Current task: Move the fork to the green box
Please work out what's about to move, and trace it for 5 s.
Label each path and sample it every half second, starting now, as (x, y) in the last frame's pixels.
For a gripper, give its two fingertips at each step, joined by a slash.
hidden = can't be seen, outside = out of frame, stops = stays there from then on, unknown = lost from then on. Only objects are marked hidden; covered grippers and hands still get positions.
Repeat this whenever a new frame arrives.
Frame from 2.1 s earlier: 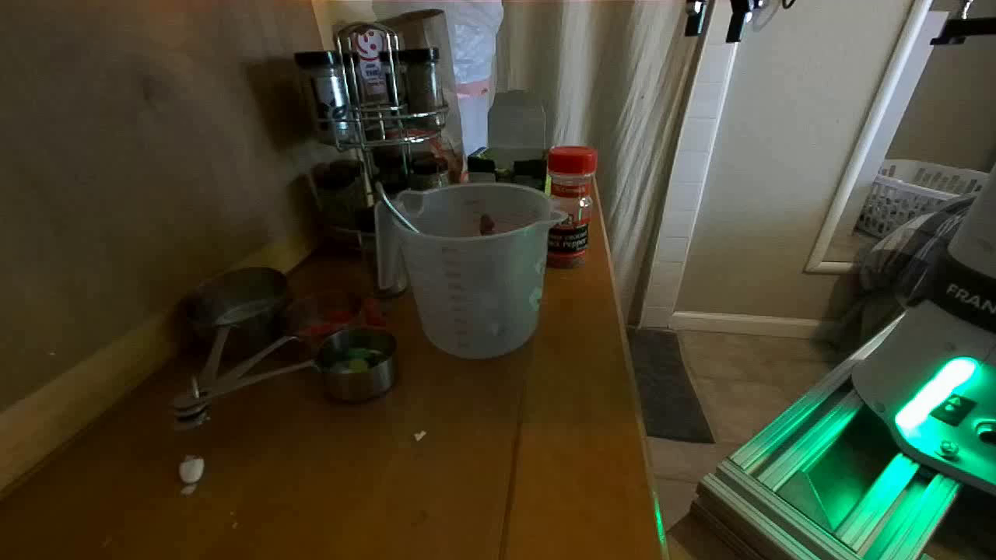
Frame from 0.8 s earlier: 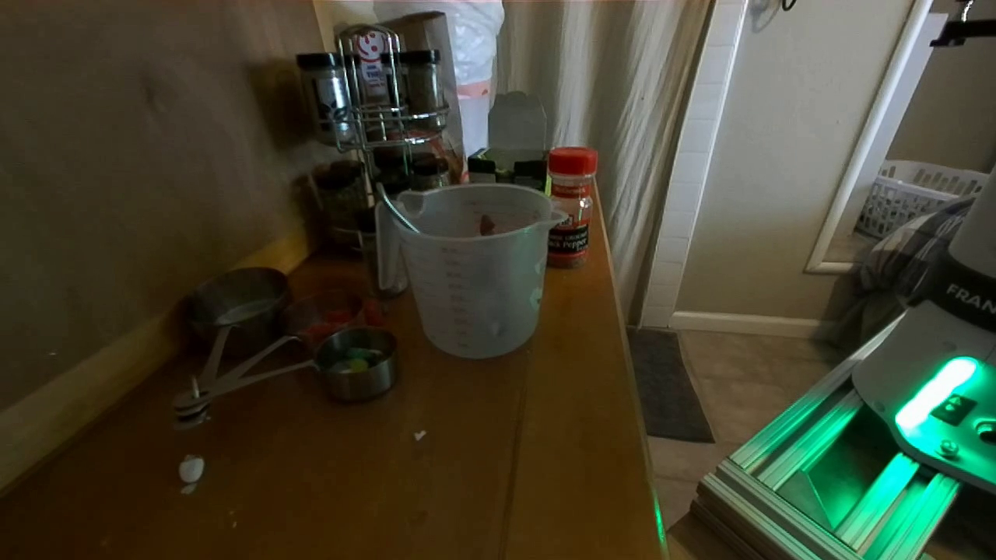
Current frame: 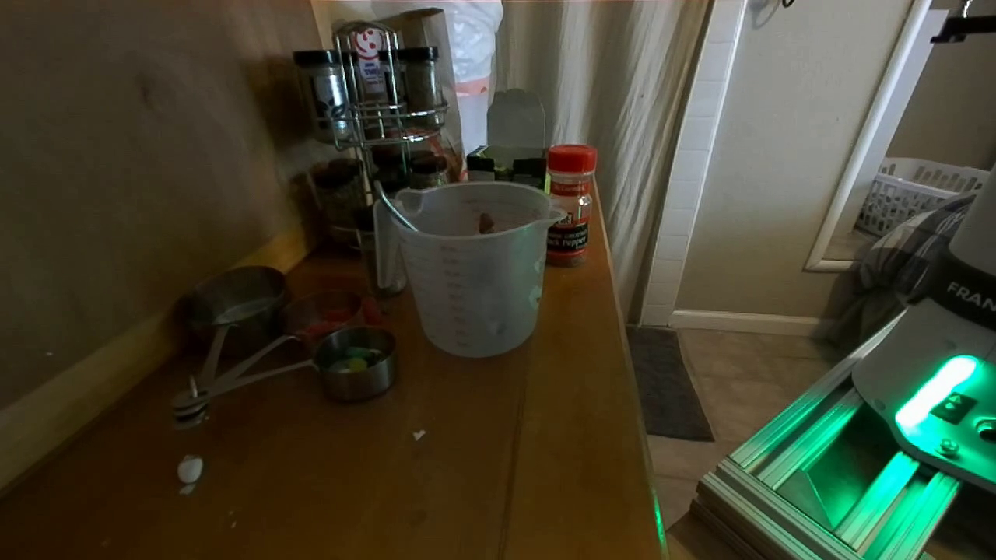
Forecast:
metal fork: (434, 257) (434, 257) (434, 257) (434, 257) (434, 257) (434, 257) (434, 257) (434, 257) (435, 256) (438, 243) (447, 184)
small brown packet: (487, 264) (487, 264) (487, 264) (487, 264) (487, 264) (487, 264) (487, 264) (487, 264) (487, 264) (490, 259) (510, 230)
gripper: outside outside outside (427, 16)/outside (430, 111)/(429, 127) (416, 135)/(414, 158) (387, 180)/(381, 210) (380, 192)/(375, 218) (383, 202)/(381, 215) (382, 201)/(381, 208) (388, 121)/(386, 124)

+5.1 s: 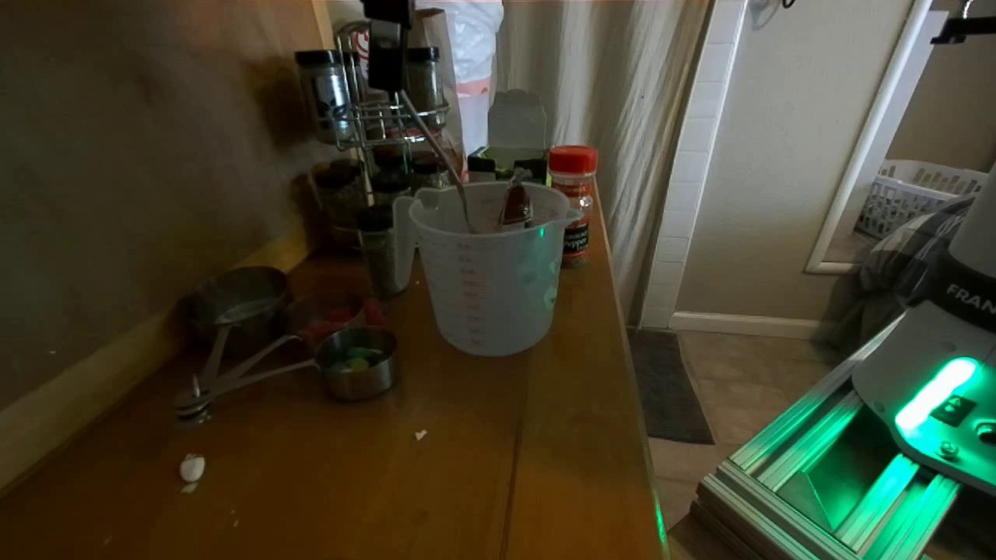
metal fork: (450, 168) (436, 107) (470, 84) (476, 73) (501, 33) (550, 33) (552, 41) (537, 38) (520, 47) (486, 64) (494, 95)
small brown packet: (515, 222) (475, 280) stops
gripper: (387, 89)/(385, 90) outside outside outside outside outside outside outside outside (467, 15)/(463, 17) (470, 49)/(467, 50)

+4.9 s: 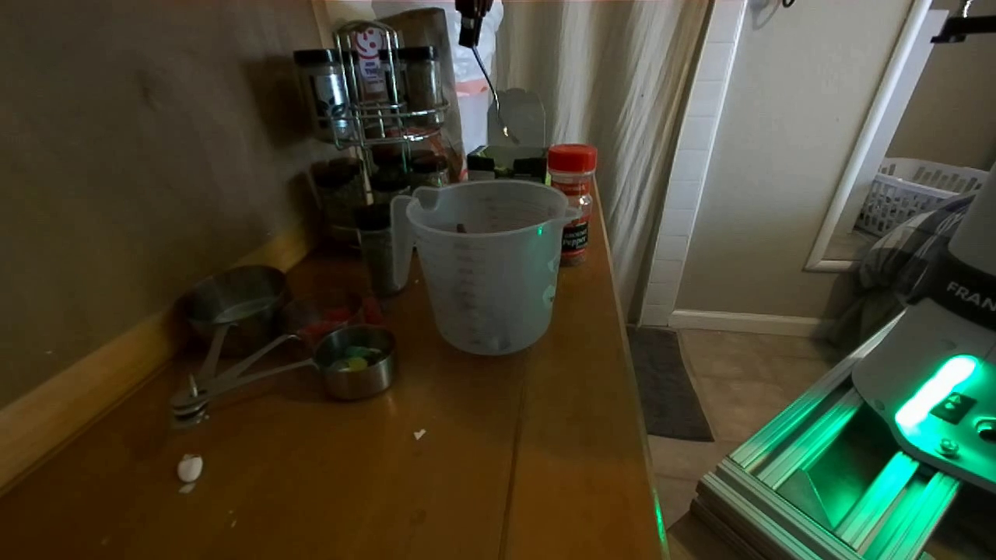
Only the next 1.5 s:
metal fork: (493, 93) (495, 106) (498, 115) (505, 128)
gripper: (470, 46)/(467, 48) (470, 62)/(467, 64) (473, 69)/(469, 71) (477, 89)/(474, 91)

